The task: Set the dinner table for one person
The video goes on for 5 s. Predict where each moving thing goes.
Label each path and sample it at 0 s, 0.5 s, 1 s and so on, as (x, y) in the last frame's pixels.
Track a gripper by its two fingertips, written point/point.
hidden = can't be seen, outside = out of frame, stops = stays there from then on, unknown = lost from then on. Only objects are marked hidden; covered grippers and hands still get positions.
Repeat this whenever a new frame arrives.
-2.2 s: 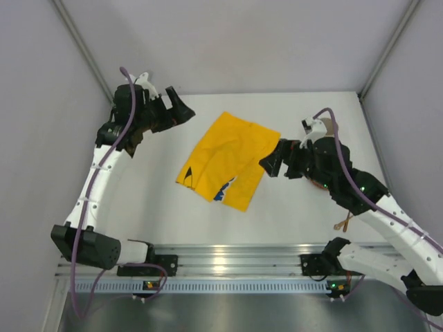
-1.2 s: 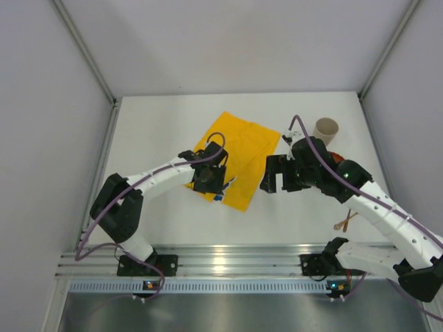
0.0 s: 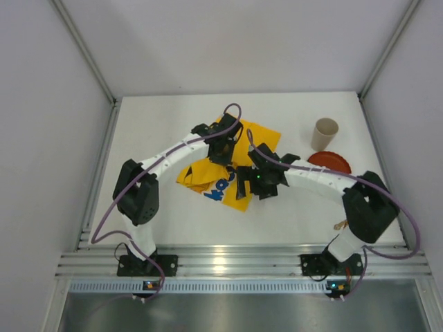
yellow Pikachu placemat: (229, 160) (226, 159) (222, 160) (222, 159) (223, 158) (224, 156) (233, 152) (241, 168) (242, 178) stops
robot's left gripper: (224, 164)/(224, 164) (216, 173)/(216, 173) (188, 156)/(188, 156) (188, 168)/(188, 168) (190, 171)/(190, 171) (192, 174)/(192, 174) (190, 167)/(190, 167) (171, 188)/(171, 188) (159, 196)/(175, 179) (158, 226)/(178, 212) (167, 221)/(179, 211)
robot's right gripper: (237, 198)/(259, 197) (229, 205)/(230, 205) (252, 192)/(252, 192) (225, 195)/(246, 199) (201, 202)/(221, 206) (214, 202)/(214, 202) (258, 187)/(258, 187) (299, 180)/(299, 180) (304, 204)/(304, 204) (302, 207)/(302, 207) (302, 207)/(302, 207)

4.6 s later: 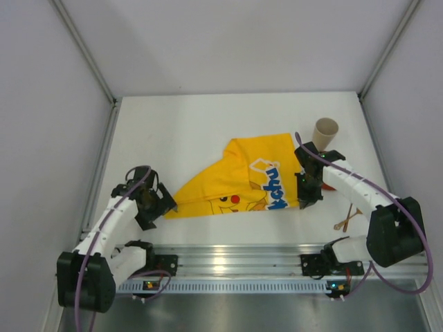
yellow Pikachu placemat: (242, 179) (244, 178) (244, 159) (241, 136) (230, 140) (228, 160) (227, 170) stops
beige cup: (324, 133) (324, 133) (324, 133) (324, 133) hidden (324, 133) (324, 133) (324, 133) (324, 133) (323, 131) (300, 118)
robot's left gripper: (156, 226)/(175, 211) (172, 218)/(182, 209) (185, 204)/(185, 204) (182, 105)/(182, 105) (169, 122)/(169, 122) (169, 191)/(169, 191) (163, 204)/(181, 189) (166, 191)/(184, 177) (170, 186)/(189, 173) (171, 178)/(190, 167) (173, 175)/(192, 163)
robot's right gripper: (302, 207)/(302, 207) (302, 207)/(302, 207) (300, 201)/(301, 201) (293, 90)/(293, 90) (303, 116)/(303, 116) (287, 205)/(287, 205) (282, 202)/(306, 210) (307, 121)/(331, 133) (333, 121)/(354, 134) (335, 136)/(336, 136) (320, 119)/(321, 119)

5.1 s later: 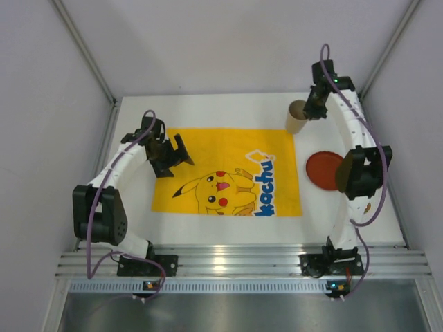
beige cup: (296, 116) (273, 134) stops
red plate: (328, 170) (328, 170) (328, 170) (328, 170) (328, 170) (328, 170) (335, 175) (305, 143) (251, 151) (230, 165) (228, 166)
robot's left gripper: (174, 175)/(192, 164) (174, 175)/(193, 164) (178, 175)/(198, 164) (247, 161)/(267, 160) (248, 165)/(269, 166) (220, 167)/(243, 167) (205, 167)/(228, 166) (203, 163)/(227, 161) (137, 156)/(163, 143) (125, 178)/(151, 163) (133, 172)/(159, 160)
robot's right gripper: (309, 119)/(310, 119) (285, 135)/(286, 136) (276, 132)/(295, 136) (319, 112)/(344, 122) (311, 183)/(330, 192) (304, 169)/(316, 174) (311, 171)/(311, 171) (312, 117)/(313, 117) (220, 154)/(220, 154) (207, 173)/(208, 173) (221, 161)/(240, 157)

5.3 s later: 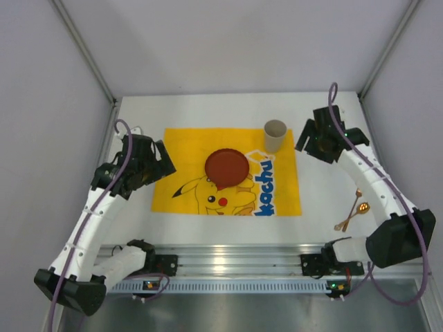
copper fork: (354, 206) (354, 206) (354, 206) (349, 200) (328, 180) (305, 156) (314, 158) stops
gold spoon: (353, 215) (353, 215) (353, 215) (348, 206) (327, 182) (312, 156) (325, 156) (301, 145) (275, 161) (265, 176) (265, 177)
robot's left gripper: (149, 178)/(173, 167) (171, 178)/(193, 170) (180, 173)/(203, 168) (182, 164)/(205, 159) (179, 165)/(202, 160) (178, 162)/(201, 156) (185, 161)/(208, 155) (214, 159)/(235, 156) (225, 153)/(247, 151) (206, 159)/(229, 156) (197, 163)/(221, 159)
robot's right gripper: (299, 148)/(318, 156) (341, 194)/(354, 208) (351, 214)/(360, 230) (349, 210)/(351, 213) (324, 177)/(324, 177) (305, 158)/(305, 158) (337, 159)/(337, 159) (296, 140)/(296, 140) (275, 167)/(276, 167) (260, 173)/(261, 173) (261, 173)/(266, 174)

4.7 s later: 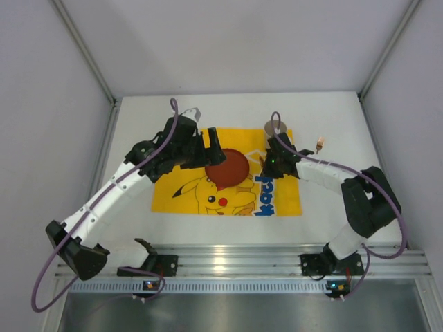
copper fork: (314, 158) (314, 158) (314, 158) (314, 158) (314, 158) (314, 158) (319, 157) (325, 151) (323, 154) (321, 155) (266, 136)
robot's left gripper: (201, 161)/(225, 158) (199, 164)/(223, 160) (206, 167)/(228, 164) (208, 173)/(230, 171) (202, 171)/(224, 168) (206, 169)/(228, 167) (216, 160)/(237, 159) (259, 148)/(278, 150) (297, 161)/(313, 166) (315, 177)/(316, 177) (281, 170)/(281, 170)
robot's right gripper: (262, 174)/(262, 175) (257, 172)/(274, 176) (302, 161)/(320, 169) (312, 149)/(325, 155) (315, 150)/(324, 154) (317, 157)/(318, 157) (320, 160)/(321, 160) (331, 140)/(332, 140) (325, 152)/(325, 152) (322, 151)/(322, 151) (313, 134)/(335, 148)

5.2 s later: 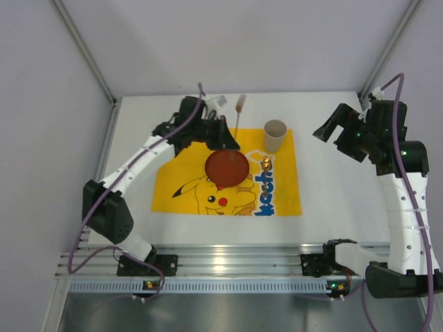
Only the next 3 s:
copper fork: (237, 126) (195, 153) (191, 164) (189, 171) (188, 174) stops
robot's left gripper: (239, 148)/(240, 148) (197, 172)/(197, 172) (194, 186)/(194, 186) (191, 189)/(191, 189) (185, 188)/(194, 186) (173, 175)/(193, 171) (141, 165)/(166, 161)
robot's right gripper: (316, 133)/(339, 147) (311, 150)/(334, 164) (308, 156)/(331, 169) (306, 158)/(330, 170) (306, 160)/(330, 172) (301, 161)/(324, 170) (308, 172)/(331, 176)

